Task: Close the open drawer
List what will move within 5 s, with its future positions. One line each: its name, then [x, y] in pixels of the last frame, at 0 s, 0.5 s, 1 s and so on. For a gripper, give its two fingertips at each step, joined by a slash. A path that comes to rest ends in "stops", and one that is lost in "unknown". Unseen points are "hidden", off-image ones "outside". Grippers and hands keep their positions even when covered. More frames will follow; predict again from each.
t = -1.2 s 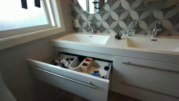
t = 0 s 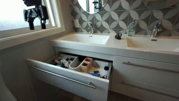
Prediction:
white vanity drawer with metal handle: [71, 74] [71, 74] [71, 74] [71, 74] [71, 74] [71, 74] [71, 74] [71, 74] [72, 73] [76, 70] [79, 67]
gripper: [44, 29]/[34, 30] [45, 45]/[35, 46] [46, 49]/[36, 50] [46, 55]/[36, 55] [44, 64]/[39, 64] [42, 68]/[42, 68] [46, 69]/[46, 69] [49, 69]/[49, 69] [51, 67]/[51, 67] [62, 61]/[62, 61] [69, 58]/[69, 58]

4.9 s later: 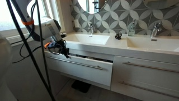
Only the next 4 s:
white vanity drawer with metal handle: [79, 68] [80, 66] [80, 66] [80, 66] [81, 65] [82, 62] stops
gripper: [68, 58]/[68, 58] [68, 58]/[68, 58] [68, 58]/[68, 58] [66, 60]/[66, 60] [69, 58]/[68, 58] [72, 57]/[72, 57] [74, 56]/[74, 56] [73, 57]/[72, 57] [68, 54]/[64, 54]

